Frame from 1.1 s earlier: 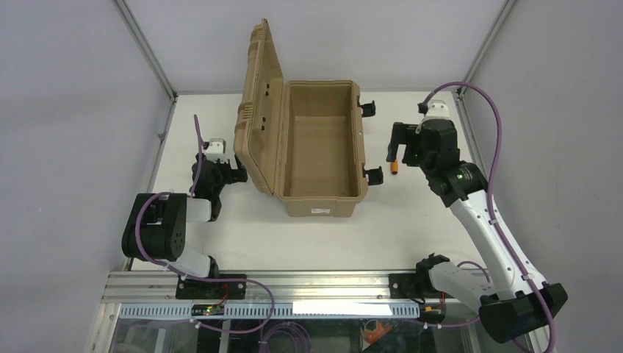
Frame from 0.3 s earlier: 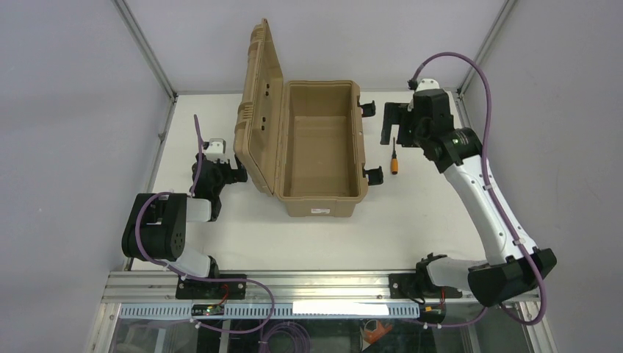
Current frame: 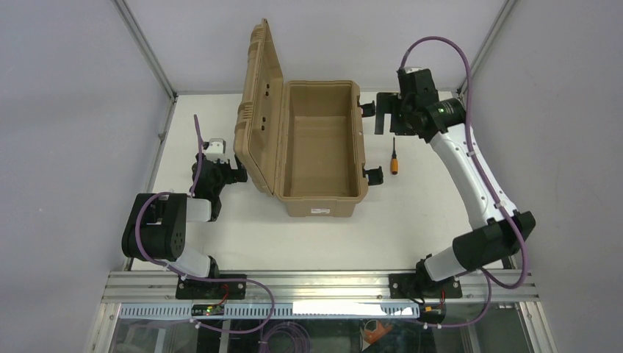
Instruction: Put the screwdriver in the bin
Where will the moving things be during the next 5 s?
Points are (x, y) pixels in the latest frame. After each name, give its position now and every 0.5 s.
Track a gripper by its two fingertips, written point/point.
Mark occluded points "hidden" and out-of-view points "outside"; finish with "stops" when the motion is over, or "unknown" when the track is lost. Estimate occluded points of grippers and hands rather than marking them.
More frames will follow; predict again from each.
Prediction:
orange-handled screwdriver: (394, 157) (394, 157) (394, 157) (395, 157) (396, 157) (397, 157) (404, 138) (398, 112) (375, 103) (343, 110) (324, 120)
right gripper: (379, 135)/(414, 138) (381, 145)/(412, 149) (383, 155)/(407, 159) (386, 162)/(404, 165) (389, 165)/(401, 167) (391, 164)/(399, 166) (398, 144)/(406, 146) (392, 119)/(401, 121) (368, 110)/(377, 112) (336, 117)/(345, 119) (318, 128)/(327, 129)

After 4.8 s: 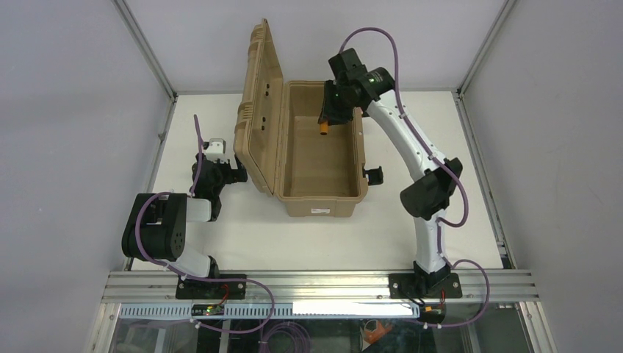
orange-handled screwdriver: (326, 115) (322, 127) (321, 141) (321, 151) stops
right gripper: (319, 123)/(328, 125) (316, 134)/(325, 135) (316, 147)/(325, 148) (316, 158)/(325, 159) (315, 159)/(327, 160) (312, 143)/(331, 145) (324, 123)/(349, 126) (360, 118)/(391, 123) (392, 122)/(428, 129) (394, 137)/(430, 143) (394, 150)/(429, 155)

